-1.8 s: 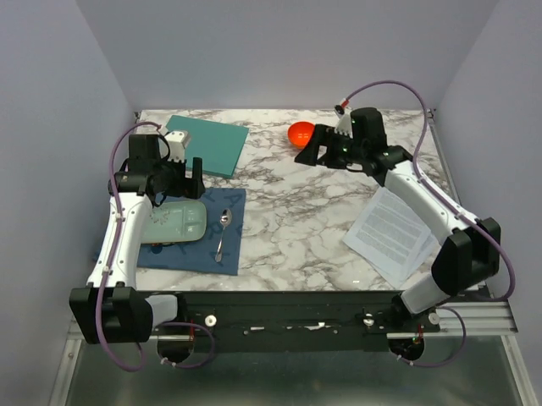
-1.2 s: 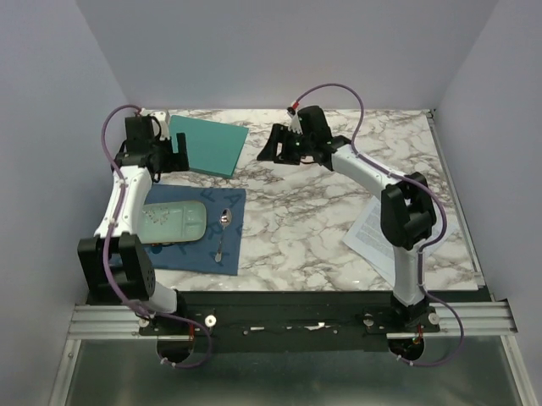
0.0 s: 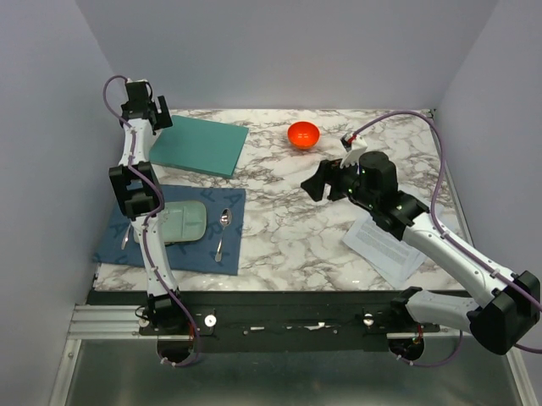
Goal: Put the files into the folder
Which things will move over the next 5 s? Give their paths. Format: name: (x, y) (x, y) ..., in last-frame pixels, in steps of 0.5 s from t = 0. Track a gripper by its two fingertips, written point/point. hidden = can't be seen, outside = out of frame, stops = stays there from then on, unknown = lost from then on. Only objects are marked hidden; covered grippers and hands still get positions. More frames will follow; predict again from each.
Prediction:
teal folder: (200, 145) (200, 146) (201, 147) (203, 148) (204, 150) (204, 150) (216, 155) (242, 169) (248, 173) (248, 173) (253, 176)
robot's left gripper: (139, 130)/(163, 124) (134, 144)/(159, 141) (146, 147)/(170, 147) (168, 146)/(190, 154) (152, 140)/(176, 143) (155, 149)/(177, 145) (166, 153)/(187, 152) (203, 163)/(221, 171) stops
robot's right gripper: (302, 184)/(322, 179) (303, 186)/(324, 181) (304, 185)/(324, 178) (302, 188)/(323, 183) (296, 196)/(316, 194) (302, 196)/(321, 193) (309, 198)/(329, 196) (301, 202)/(318, 203) (278, 199)/(287, 205) (270, 199)/(277, 206) (268, 199)/(268, 199)

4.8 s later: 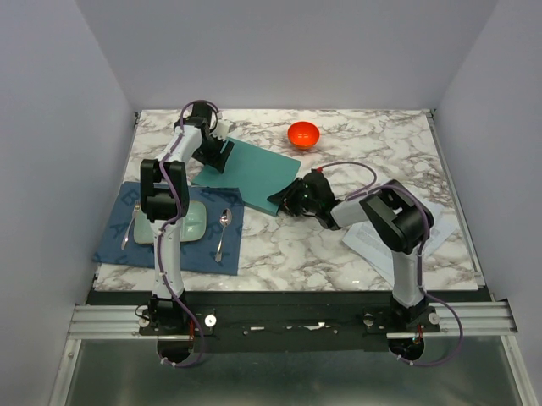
teal folder: (248, 173) (260, 179) (273, 185) (279, 205) (286, 222) (276, 224) (265, 220) (245, 219) (265, 224) (277, 225) (286, 224)
robot's left gripper: (207, 166)/(223, 173) (195, 155)/(218, 164) (163, 145)/(193, 152) (173, 165)/(203, 167) (193, 171)/(217, 166) (206, 191)/(230, 189) (217, 190)/(217, 190) (213, 181)/(213, 181) (239, 191)/(239, 191) (247, 189)/(247, 189) (255, 190)/(255, 190)
robot's right gripper: (268, 199)/(271, 203) (274, 192)/(274, 192) (280, 211)/(280, 211) (273, 228)/(273, 228) (269, 248)/(269, 248) (255, 249)/(255, 249) (245, 251)/(248, 249) (272, 235)/(295, 225) (333, 225)/(353, 226) (348, 228)/(367, 232) (357, 222)/(375, 227)

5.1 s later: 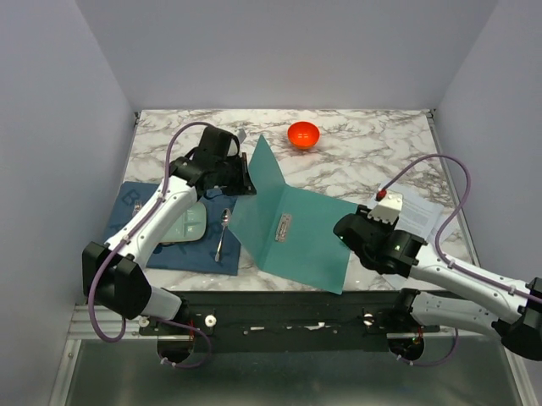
teal folder: (288, 224) (301, 230) (303, 235) (301, 237) (301, 238) stops
printed paper sheet: (395, 228) (395, 228) (395, 228) (395, 228) (395, 228) (385, 230) (360, 235) (335, 239) (322, 242) stops
robot's left gripper: (256, 191)/(256, 191) (261, 200)/(261, 200) (253, 214)/(260, 212) (237, 206)/(261, 202) (235, 208)/(256, 207) (233, 212)/(254, 214) (217, 206)/(244, 210) (212, 201)/(239, 206) (213, 200)/(240, 205) (222, 196)/(247, 202) (220, 200)/(245, 208)
robot's right gripper: (357, 222)/(375, 228) (347, 223)/(364, 228) (342, 228)/(357, 231) (339, 231)/(351, 232) (340, 232)/(350, 233) (345, 236)/(349, 236) (346, 235)/(346, 235) (290, 237)/(290, 237) (294, 236)/(316, 236) (330, 247)/(346, 257) (339, 255)/(353, 266)

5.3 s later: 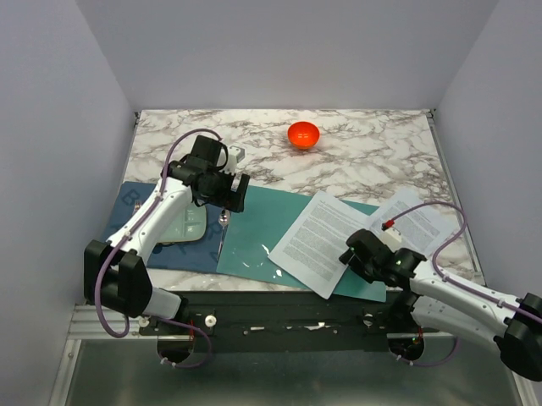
printed paper sheet: (322, 242) (321, 242) (318, 238) (307, 208) (291, 210) (288, 217) (285, 226) (283, 224) (281, 218) (270, 226) (264, 229)
robot's left gripper: (218, 200)/(243, 209) (216, 210)/(240, 221) (214, 210)/(238, 221) (210, 210)/(234, 222) (207, 213)/(231, 225) (205, 212)/(229, 224) (200, 216)/(223, 231) (193, 222)/(212, 241) (195, 221)/(213, 242) stops
robot's right gripper: (342, 257)/(356, 268) (340, 252)/(347, 259) (344, 254)/(344, 254) (317, 203)/(317, 203) (308, 213)/(308, 213) (302, 220)/(302, 220) (309, 226)/(309, 226) (306, 224)/(306, 224) (306, 217)/(306, 217) (295, 228)/(295, 228) (287, 234)/(287, 234)

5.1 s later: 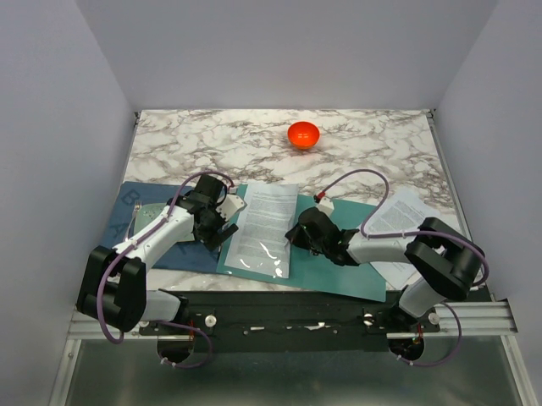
robot's left gripper: (197, 224)/(214, 245) (197, 224)/(214, 245) (198, 224)/(214, 246) (200, 212)/(219, 233) (255, 206)/(271, 226) (288, 232)/(292, 236) (299, 239)/(303, 242) (309, 239)/(313, 241) (306, 238)/(313, 242) (307, 246)/(312, 249) (312, 247)/(316, 250)
robot's right gripper: (287, 235)/(287, 235) (285, 241)/(285, 241) (275, 235)/(275, 235) (281, 236)/(290, 236) (312, 249)/(315, 250) (318, 249)/(320, 250) (322, 250)/(322, 250) (328, 247)/(328, 247) stops

